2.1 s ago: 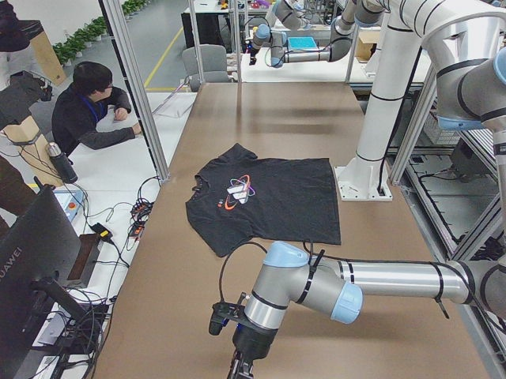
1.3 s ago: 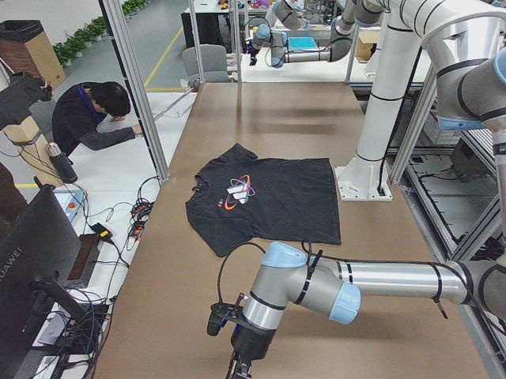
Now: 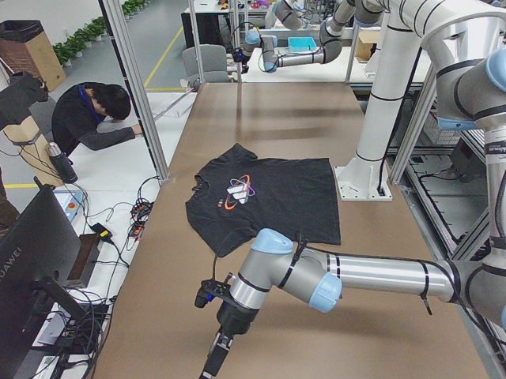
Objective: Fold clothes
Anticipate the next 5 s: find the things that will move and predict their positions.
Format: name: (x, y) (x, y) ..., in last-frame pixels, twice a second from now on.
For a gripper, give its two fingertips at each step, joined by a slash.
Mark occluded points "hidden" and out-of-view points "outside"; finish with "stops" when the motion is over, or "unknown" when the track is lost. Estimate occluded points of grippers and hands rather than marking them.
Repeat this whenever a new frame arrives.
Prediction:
left gripper: (201, 377)/(206, 377) (182, 299)/(185, 297) (176, 246)/(178, 243) (179, 217)/(181, 214) (176, 217)/(178, 214) (173, 217)/(175, 215) stops
right gripper: (243, 73)/(246, 73) (239, 81)/(242, 80) (234, 90)/(237, 89) (229, 102)/(231, 101) (229, 116)/(232, 114) (230, 129)/(233, 127) (233, 139)/(236, 137) (236, 144)/(239, 142) stops

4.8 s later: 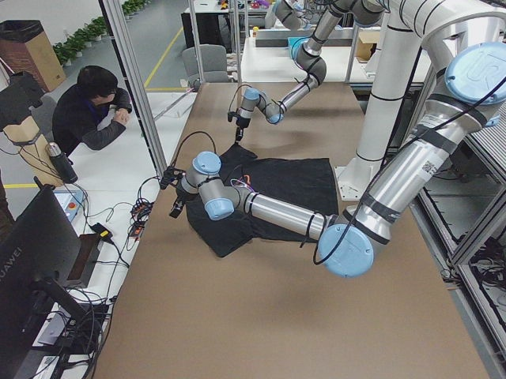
right gripper: (236, 144)/(238, 143) (233, 140)/(235, 139) (230, 137)/(232, 136) (227, 133)/(230, 132) (229, 148)/(231, 147) (225, 157)/(228, 156) (223, 163)/(225, 162) (221, 159)/(222, 155) (220, 152)/(218, 144) (225, 150)/(221, 143) (231, 148)/(226, 142)

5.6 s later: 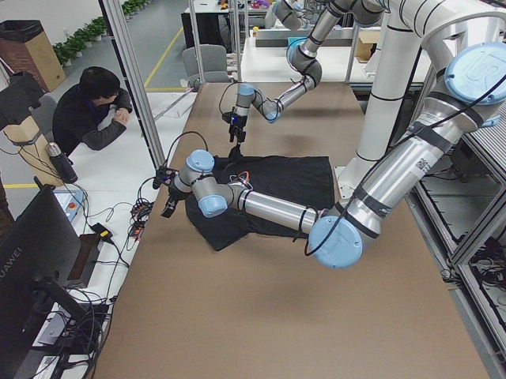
left gripper: (164, 217)/(166, 215) (163, 217)/(166, 215) (163, 217)/(165, 215) (162, 216)/(164, 213) (161, 215)/(164, 212) (162, 215)/(165, 213) (170, 219)/(172, 216) (195, 232)/(197, 227) (206, 244)/(209, 238) (214, 253)/(217, 248) (214, 250)/(216, 246)
right gripper: (238, 147)/(232, 142) (237, 147)/(233, 144) (237, 147)/(235, 146) (245, 153)/(243, 151) (251, 157)/(248, 155) (251, 157)/(245, 153) (247, 153)/(241, 148) (235, 139)/(231, 133) (232, 135)/(228, 130) stops

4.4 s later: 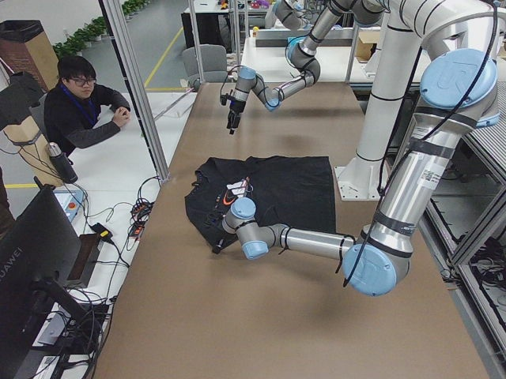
left gripper: (214, 253)/(217, 248) (214, 250)/(216, 246) (214, 247)/(216, 244) (215, 236)/(217, 233) (218, 220)/(219, 217) (220, 204)/(221, 201) (220, 196)/(222, 194) (220, 197)/(221, 194) (219, 197)/(221, 195) (220, 197)/(222, 193) (217, 193)/(219, 188)

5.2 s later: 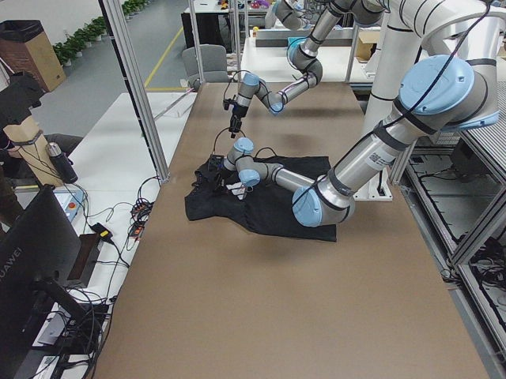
left gripper: (214, 191)/(217, 186) (203, 183)/(206, 178) (200, 179)/(203, 175) (212, 185)/(215, 181) (234, 194)/(238, 191) (257, 204)/(261, 201) (272, 220)/(277, 217) (279, 226)/(285, 223) (283, 229)/(290, 226) stops
right gripper: (233, 138)/(230, 132) (234, 137)/(231, 131) (236, 136)/(233, 130) (243, 134)/(240, 128) (259, 129)/(258, 125) (275, 125)/(275, 121) (294, 131)/(293, 127) (311, 142)/(309, 138) (325, 153)/(324, 149) stops

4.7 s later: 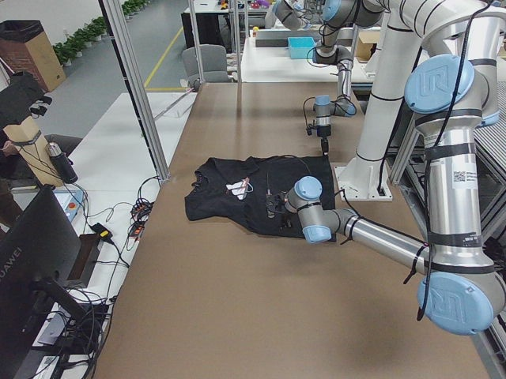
left gripper: (283, 229)/(290, 226) (284, 228)/(292, 225) (285, 226)/(293, 224) (301, 230)/(310, 228) (320, 236)/(329, 233) (326, 242)/(335, 238) (330, 246)/(339, 242) (333, 248)/(341, 244) (335, 246)/(342, 243) (338, 242)/(342, 240) (339, 240)/(342, 238)
right gripper: (326, 156)/(325, 154) (324, 154)/(323, 152) (322, 152)/(321, 150) (320, 150)/(319, 149) (319, 148)/(317, 147) stops

